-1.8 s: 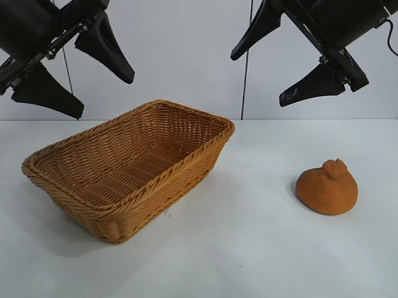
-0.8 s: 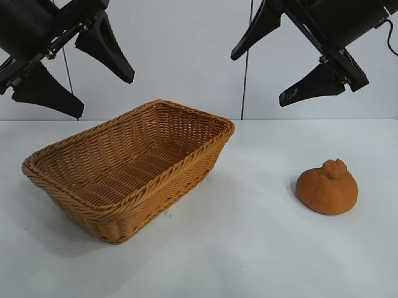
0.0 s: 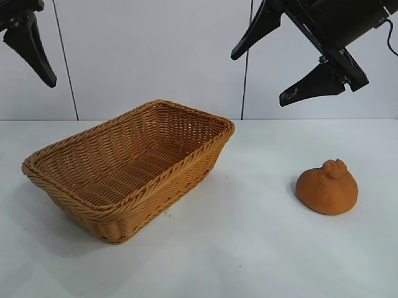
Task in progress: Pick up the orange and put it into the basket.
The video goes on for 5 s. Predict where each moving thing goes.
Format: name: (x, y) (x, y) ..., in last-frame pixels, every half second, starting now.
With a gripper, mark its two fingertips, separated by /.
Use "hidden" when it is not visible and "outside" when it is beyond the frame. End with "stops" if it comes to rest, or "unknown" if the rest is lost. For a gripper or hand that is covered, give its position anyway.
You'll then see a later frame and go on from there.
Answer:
woven wicker basket: (128, 169) (128, 169) (128, 169) (128, 169) (129, 169) (143, 142) (161, 135) (169, 156) (173, 176) (175, 186) (175, 186)
left gripper: (0, 112)/(53, 86) (2, 124)/(53, 96) (18, 176)/(71, 143) (34, 221)/(86, 186) (56, 221)/(77, 199) (67, 182)/(76, 166) (69, 154)/(81, 146) (74, 163)/(87, 161) (81, 176)/(94, 175) (71, 186)/(109, 181) (53, 131)/(110, 122)

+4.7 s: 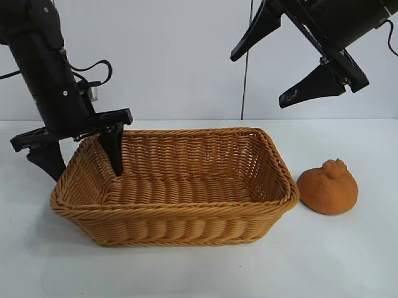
orange with knobby top: (326, 189) (326, 189) (326, 189) (326, 189) (326, 189) (326, 189) (326, 189) (326, 189) (326, 189) (328, 185) (339, 138)
left gripper: (63, 184)/(119, 175) (43, 91)/(101, 83) (5, 62)/(45, 56) outside outside outside outside outside outside outside outside
right gripper: (232, 60)/(281, 106) (233, 61)/(282, 106) (234, 63)/(283, 108) (235, 65)/(284, 109) (247, 70)/(300, 108) (266, 77)/(323, 106) (288, 83)/(348, 104) (349, 85)/(397, 105) (318, 155)/(376, 173) (325, 180)/(355, 183) (337, 133)/(363, 128)

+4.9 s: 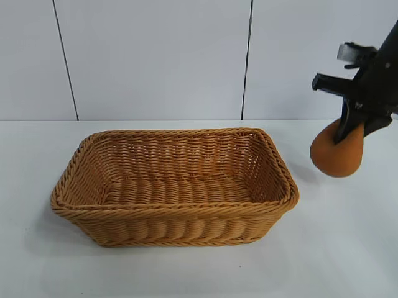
orange with knobby top: (337, 148) (342, 87) (221, 86) (186, 157) (177, 184) stops
right gripper: (336, 143)/(361, 138) (339, 83)/(367, 77) (219, 82)/(247, 76) (184, 157)/(206, 151) (153, 162)/(200, 162) (170, 107)/(231, 106) (225, 76)/(285, 76) (293, 63)/(353, 68) (328, 57)/(388, 64) outside outside

